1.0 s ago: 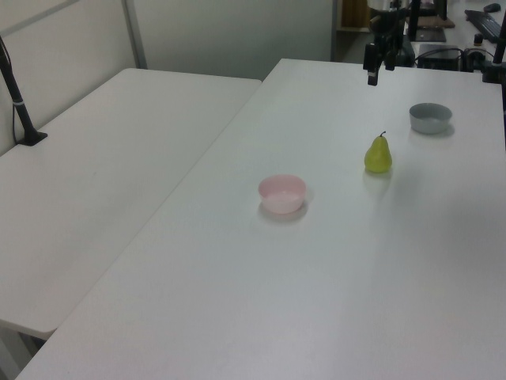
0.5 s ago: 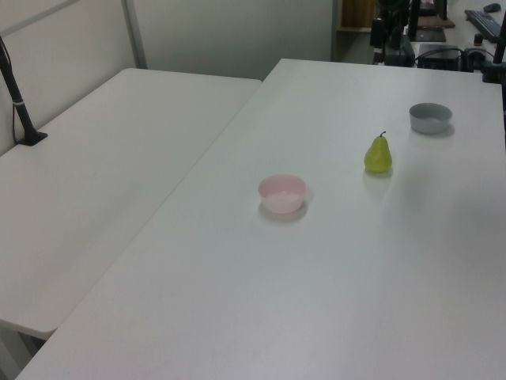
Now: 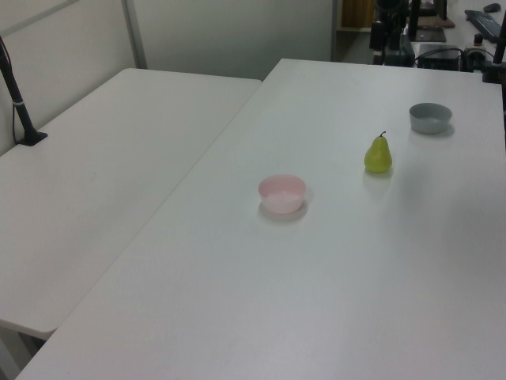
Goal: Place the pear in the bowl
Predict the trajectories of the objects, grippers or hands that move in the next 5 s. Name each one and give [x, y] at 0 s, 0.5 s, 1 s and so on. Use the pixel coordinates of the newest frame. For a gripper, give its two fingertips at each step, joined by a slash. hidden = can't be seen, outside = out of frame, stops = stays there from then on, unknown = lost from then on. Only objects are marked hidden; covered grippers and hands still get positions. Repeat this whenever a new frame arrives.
green pear: [378, 156] [378, 156] [378, 156] [378, 156] [378, 156] [378, 156] [378, 156] [378, 152] [374, 120] [367, 94] [320, 132]
gripper: [394, 51]/[379, 65] [391, 50]/[379, 65] [393, 57]/[382, 72] [388, 74]/[380, 90] [388, 102]/[382, 119] [385, 127]/[380, 146] [378, 142]/[374, 163] [378, 148]/[376, 166] [375, 112]/[371, 130] [369, 87]/[366, 103] [321, 127]/[317, 145]

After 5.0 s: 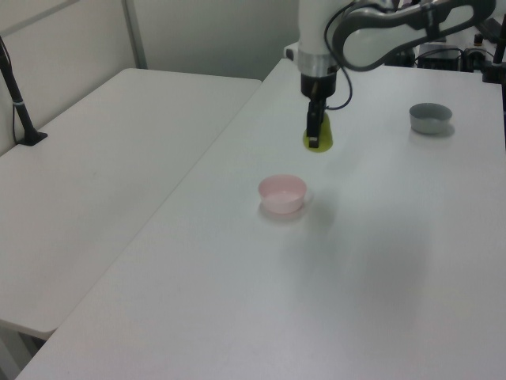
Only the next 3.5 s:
green pear: [319, 134] [296, 151] [282, 174] [284, 187] [279, 188] stops
gripper: [319, 128]/[315, 146] [295, 146]/[288, 165] [283, 167]/[275, 187] [286, 181]/[278, 202] [283, 174]/[274, 197] [307, 103]/[294, 122] [374, 59]/[360, 73] [395, 49]/[382, 62]

